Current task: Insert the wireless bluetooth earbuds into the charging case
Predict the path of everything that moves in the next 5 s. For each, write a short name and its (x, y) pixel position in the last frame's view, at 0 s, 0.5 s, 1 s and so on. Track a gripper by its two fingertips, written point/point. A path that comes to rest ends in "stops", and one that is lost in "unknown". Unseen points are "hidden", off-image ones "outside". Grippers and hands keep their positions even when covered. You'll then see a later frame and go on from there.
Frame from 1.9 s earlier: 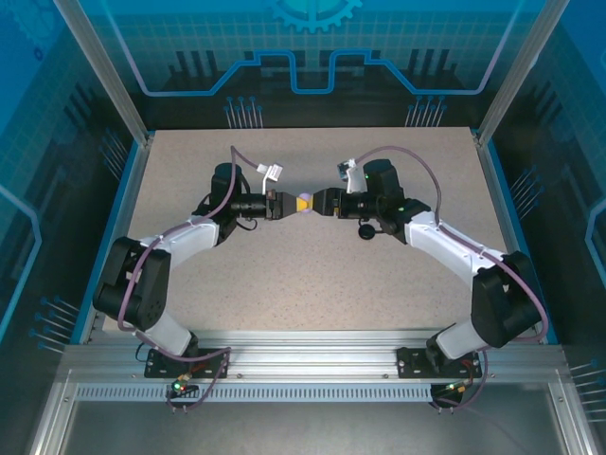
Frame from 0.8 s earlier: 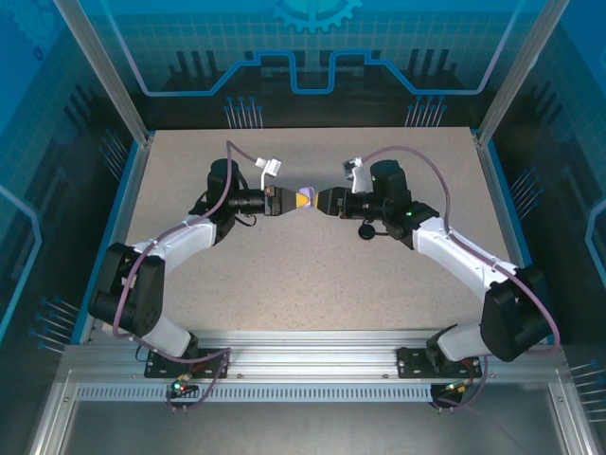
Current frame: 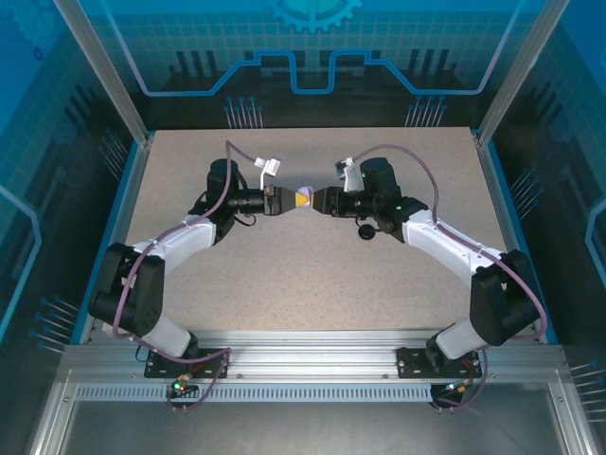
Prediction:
purple charging case: (305, 197) (303, 194) (310, 189) (319, 190) (320, 191) (321, 196) (316, 195) (313, 196) stops
robot's left gripper: (305, 201)/(306, 200) (304, 198)/(305, 198) (295, 195)/(304, 194) (288, 180)/(300, 182) (292, 183)/(305, 185) (295, 187)/(306, 189) (300, 188)/(307, 189) (307, 199)/(312, 200) stops
robot's right gripper: (310, 200)/(317, 202) (310, 198)/(310, 198) (315, 192)/(315, 192) (328, 191)/(329, 191) (330, 191)/(330, 191) (330, 195)/(331, 195) (326, 194)/(326, 193) (319, 192)/(320, 192) stops

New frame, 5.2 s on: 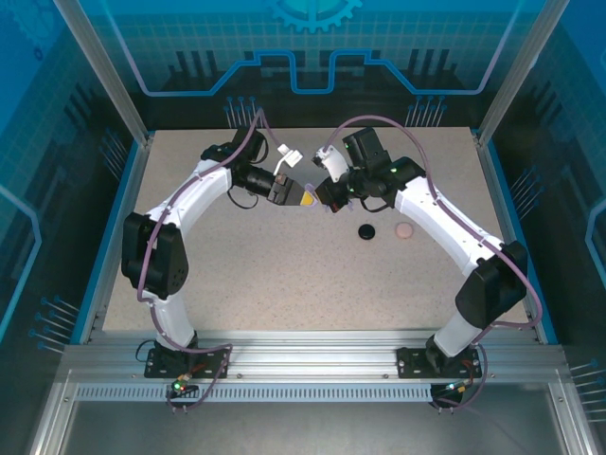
purple charging case: (310, 195) (310, 195) (306, 193) (292, 181) (271, 162) (261, 154) (261, 154) (261, 154) (262, 154) (264, 154) (267, 155)
robot's left gripper: (310, 202)/(312, 202) (310, 202)/(311, 202) (306, 202)/(307, 203) (294, 189)/(297, 192) (268, 166)/(272, 169) (265, 159)/(269, 162) (265, 160)/(270, 162) (265, 160)/(270, 162) (265, 160)/(270, 162) (267, 160)/(271, 163) (270, 162)/(275, 164)
robot's right gripper: (318, 194)/(318, 194) (318, 194)/(319, 193) (330, 172)/(346, 165) (343, 169)/(363, 170) (328, 193)/(347, 196) (316, 203)/(332, 202) (317, 204)/(331, 203) (319, 206)/(331, 205) stops

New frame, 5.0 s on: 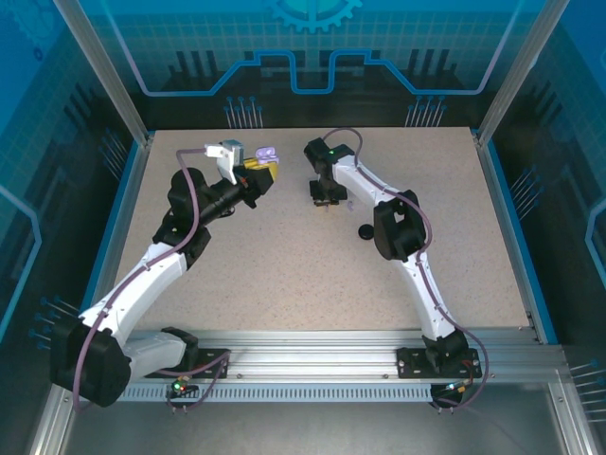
purple charging case: (267, 155) (270, 156) (277, 164) (288, 168) (293, 170) (292, 167) hidden hidden hidden hidden (289, 164)
purple earbud: (326, 206) (329, 190) hidden hidden hidden hidden hidden hidden hidden hidden hidden
robot's left gripper: (270, 162)/(275, 164) (273, 162)/(278, 165) (280, 168)/(285, 173) (291, 171)/(296, 177) stops
robot's right gripper: (323, 205)/(328, 204) (324, 184)/(328, 184) (333, 147)/(337, 147) (329, 140)/(334, 140) (300, 152)/(306, 150) (296, 154)/(301, 152) (291, 161)/(297, 159) (293, 161)/(298, 159) (290, 162)/(294, 160) (288, 163)/(293, 161) (278, 156)/(299, 149)

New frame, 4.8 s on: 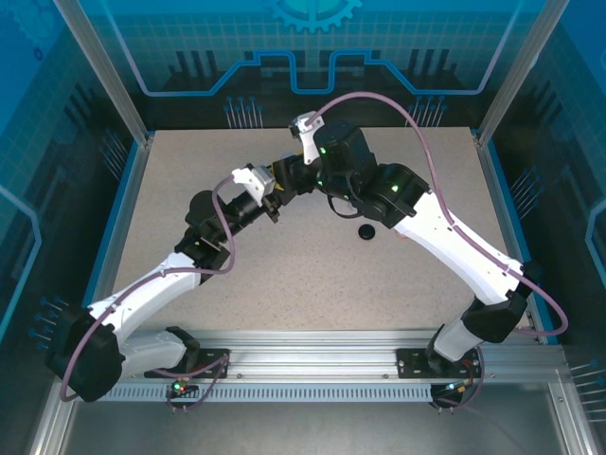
purple charging case: (289, 164) (288, 164) (285, 168) (282, 176) (288, 178) (292, 177) (294, 177) stops
purple earbud: hidden (285, 167) (281, 171) (278, 180) (284, 182) (287, 181) (289, 181) stops
robot's left gripper: (294, 169)/(299, 175) (293, 168)/(298, 174) (286, 166)/(291, 173) (287, 179)/(291, 187) (292, 181)/(295, 189) (296, 180)/(300, 188) stops
robot's right gripper: (278, 164)/(295, 158) (304, 143)/(329, 139) (362, 150)/(386, 156) (346, 164)/(368, 170) (340, 174)/(359, 178) (343, 193)/(359, 195) (345, 204)/(357, 205) (345, 202)/(354, 204) (348, 202)/(351, 203) (348, 184)/(351, 184) (357, 136)/(360, 137)

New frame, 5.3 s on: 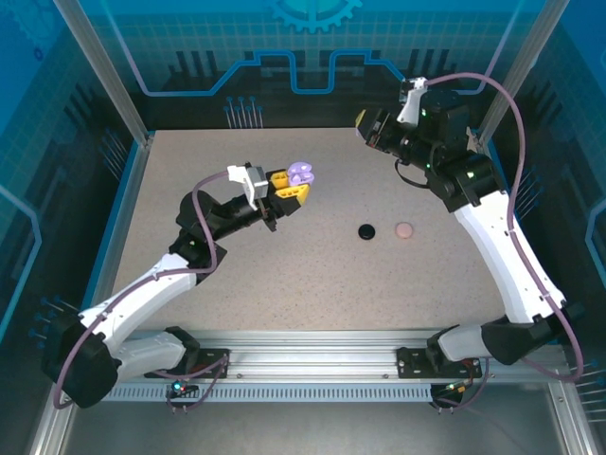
purple charging case: (300, 174) (304, 166) (305, 165) (304, 162) (304, 162) (304, 162) (304, 162) (305, 166) (310, 175) (317, 182) (322, 183)
purple earbud: (295, 177) (300, 170) (301, 168) (300, 166) (300, 166) (300, 166) (300, 166) (301, 169) (306, 177) (313, 183) (319, 184)
purple earbud: (358, 131) (322, 149) (322, 148) (312, 157) (311, 160) (311, 162) (310, 164) (311, 167) (315, 176) (322, 183) (327, 184)
robot's left gripper: (304, 177)/(307, 185) (307, 170)/(311, 176) (309, 168)/(312, 175) (308, 165)/(312, 172) (308, 166)/(312, 172) (308, 166)/(312, 172) (308, 166)/(312, 172) (308, 166)/(312, 173) (312, 180)/(316, 186) (319, 187)/(322, 193) (324, 188)/(327, 193)
robot's right gripper: (361, 118)/(364, 120) (325, 137)/(328, 138) (326, 136)/(329, 136) (314, 145)/(316, 146) (312, 149)/(314, 149) (314, 152)/(316, 152) (311, 155)/(320, 157) (335, 147)/(353, 151) (335, 132)/(356, 137) (314, 145)/(321, 146) (314, 165)/(317, 165)

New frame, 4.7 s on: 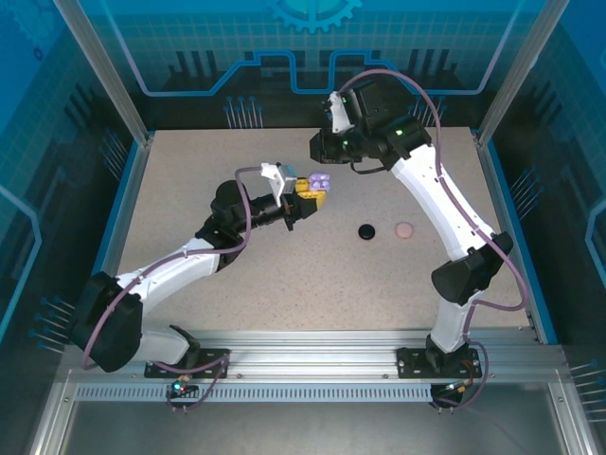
purple charging case: (319, 182) (324, 184) (322, 182) (321, 180) (319, 184) (318, 187) hidden hidden (312, 227) stops
robot's left gripper: (321, 187)/(324, 193) (324, 187)/(327, 193) (322, 183)/(326, 188) (322, 181)/(326, 186) (323, 189)/(326, 193) (318, 195)/(322, 198) (317, 228)/(321, 228) (308, 230)/(316, 225) (275, 220)/(296, 209) (221, 192)/(252, 191) (186, 213)/(221, 211)
robot's right gripper: (311, 152)/(316, 152) (318, 166)/(321, 166) (333, 166)/(338, 166) (327, 163)/(331, 163) (326, 172)/(332, 172) (358, 164)/(375, 170) (383, 192)/(402, 200) (398, 196)/(416, 205) (408, 190)/(438, 208) (432, 186)/(465, 204) (417, 218)/(452, 223)

